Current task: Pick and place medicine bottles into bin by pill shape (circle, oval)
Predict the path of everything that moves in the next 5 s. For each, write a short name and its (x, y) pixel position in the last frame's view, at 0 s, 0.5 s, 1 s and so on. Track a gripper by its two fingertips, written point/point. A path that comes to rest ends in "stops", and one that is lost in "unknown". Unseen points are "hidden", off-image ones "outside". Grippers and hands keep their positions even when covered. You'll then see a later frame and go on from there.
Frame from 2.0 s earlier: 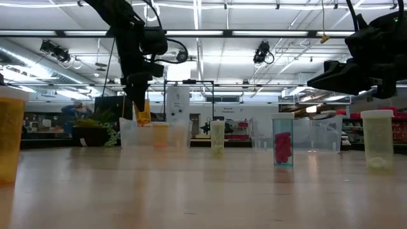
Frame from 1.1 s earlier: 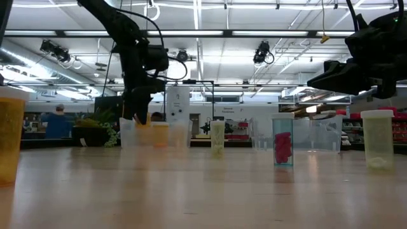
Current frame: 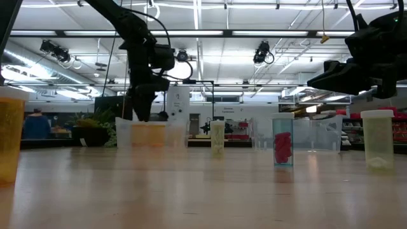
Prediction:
orange pill bottle: (3, 136) (3, 136) (3, 136) (3, 136) (3, 136) (3, 136) (13, 135) (66, 130) (121, 127) (176, 123) (217, 98)
robot's left gripper: (142, 121)/(146, 122) (162, 109)/(162, 109) (165, 105)/(161, 99) (90, 121)/(65, 114) (36, 113)/outside (15, 137)/outside (25, 133)/outside (36, 130)/(8, 127) (136, 125)/(127, 125) (177, 125)/(174, 125) (232, 96)/(232, 91)

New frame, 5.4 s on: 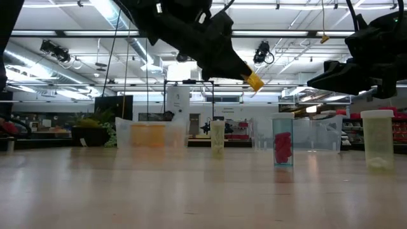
orange pill bottle: (251, 78) (259, 75) (274, 98) (278, 113) (282, 107) (281, 118) (280, 133) hidden hidden hidden hidden
robot's left gripper: (248, 78)/(251, 74) (256, 74)/(259, 71) (276, 99)/(280, 97) (276, 116)/(279, 115) (284, 104)/(287, 103) (292, 118)/(295, 117) (278, 135)/(281, 135) (278, 135)/(282, 135) (276, 105)/(280, 103) (267, 100)/(263, 95) (225, 111)/(220, 106)

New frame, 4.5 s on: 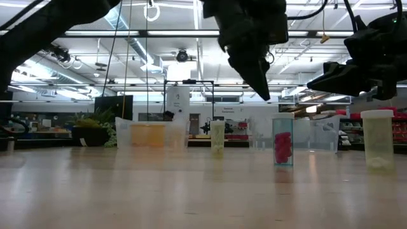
pale yellow pill bottle: (218, 137) (218, 137) (218, 137) (218, 137) (218, 136) (227, 126) (259, 94) (266, 88) (274, 91) (280, 105) (281, 112)
robot's left gripper: (267, 100)/(263, 95) (225, 111)/(220, 106) (194, 140)/(188, 139) (213, 142)/(211, 142) (214, 142)/(212, 142) (222, 132)/(222, 131) (256, 99)/(258, 97) (270, 91)/(273, 90) (273, 93)/(277, 92) (277, 109)/(281, 110) (277, 114)/(281, 114)

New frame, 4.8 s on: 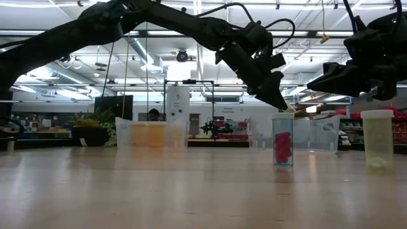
orange pill bottle: hidden hidden hidden (274, 137) (274, 137) (267, 137) (261, 137) (259, 137) stops
pale yellow pill bottle: (284, 106) (276, 120) (269, 131) (267, 132) (267, 132) (260, 134) (252, 135) (249, 134) stops
clear plastic bin: (294, 134) (293, 134) (292, 134) (289, 134) (289, 134) (282, 134) (277, 134) (273, 134) stops
robot's left gripper: (283, 108)/(286, 109) (270, 123)/(273, 124) (266, 134)/(269, 135) (267, 134)/(270, 135) (267, 134)/(270, 136) (261, 137)/(262, 139) (252, 134)/(253, 136) (247, 135)/(247, 136) (246, 136)/(247, 138) (247, 134)/(247, 137) (247, 114)/(249, 117)

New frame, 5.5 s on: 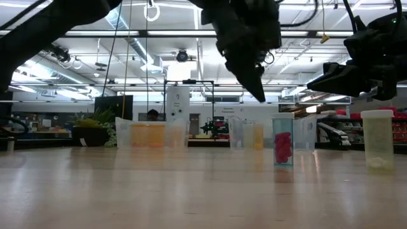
blue bottle with red pills: (283, 139) (283, 139) (283, 139) (283, 139) (283, 139) (279, 129) (270, 104) (257, 101) (250, 107) (245, 116) (243, 126)
robot's left gripper: (264, 99)/(260, 94) (249, 122)/(243, 117) (270, 121)/(267, 115) (282, 132)/(281, 124) (284, 136)/(284, 130) (283, 135)/(283, 132) (277, 97)/(278, 94) (258, 101)/(261, 100) (250, 106)/(254, 105) (244, 115)/(247, 115) (242, 122)/(245, 123)

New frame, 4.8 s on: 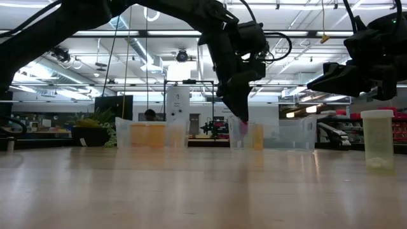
blue bottle with red pills: (244, 123) (243, 130) (243, 134) stops
robot's left gripper: (243, 121)/(246, 121) (243, 129)/(246, 129) (242, 129)/(246, 129) (241, 126)/(245, 126) (248, 84)/(251, 84) (221, 24)/(222, 22) (183, 58)/(184, 57) (153, 61)/(152, 60) (126, 48)/(124, 47) (100, 14)/(99, 13) (81, 11)/(81, 11)

